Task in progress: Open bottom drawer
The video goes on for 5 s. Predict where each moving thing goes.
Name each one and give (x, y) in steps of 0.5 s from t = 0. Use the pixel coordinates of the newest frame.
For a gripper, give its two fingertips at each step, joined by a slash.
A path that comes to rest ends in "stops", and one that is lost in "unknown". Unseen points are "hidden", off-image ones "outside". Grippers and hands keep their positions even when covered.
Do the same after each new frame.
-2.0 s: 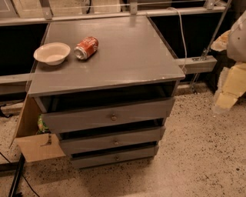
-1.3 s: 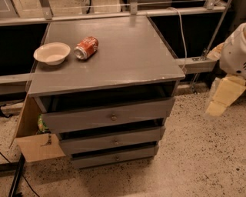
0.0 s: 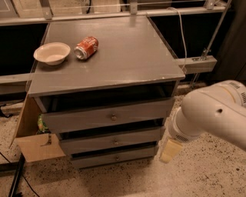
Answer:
robot gripper with yellow fingers: (175, 112)/(162, 162) (172, 124)/(157, 170) (168, 133)/(155, 177) (166, 135)/(156, 180) (163, 140)/(158, 184) (156, 141)/(157, 184) (155, 142)/(158, 184) (156, 143)/(158, 184) (158, 145)/(158, 184) (156, 146)/(157, 184) (155, 147)/(157, 184)

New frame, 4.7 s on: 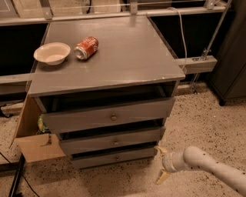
robot gripper with yellow fingers: (155, 147)/(157, 184) (154, 147)/(157, 184) (152, 148)/(155, 184) (149, 148)/(152, 183) (147, 149)/(150, 183) (144, 148)/(147, 181) (144, 148)/(147, 181) (144, 148)/(147, 180) (144, 146)/(147, 177) (142, 145)/(145, 176) (141, 144)/(142, 174)

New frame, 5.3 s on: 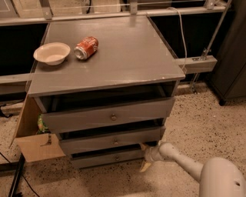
gray drawer with round knob: (115, 156) (115, 156) (115, 156) (115, 156) (115, 157) (115, 157) (115, 159) (115, 160) (115, 161) (115, 163) (115, 164)
robot gripper with yellow fingers: (140, 143)/(140, 172) (140, 143)/(140, 171) (140, 143)/(140, 171) (140, 144)/(140, 172) (140, 144)/(141, 174) (141, 144)/(142, 175) (141, 146)/(144, 178) (142, 149)/(146, 181) (144, 152)/(149, 184) (145, 155)/(151, 186) (146, 158)/(153, 189)

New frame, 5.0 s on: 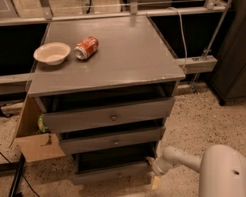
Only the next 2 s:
robot gripper with yellow fingers: (146, 158)/(153, 189) (149, 159)/(155, 193) (150, 161)/(155, 195) (150, 162)/(156, 195) (150, 163)/(157, 195)

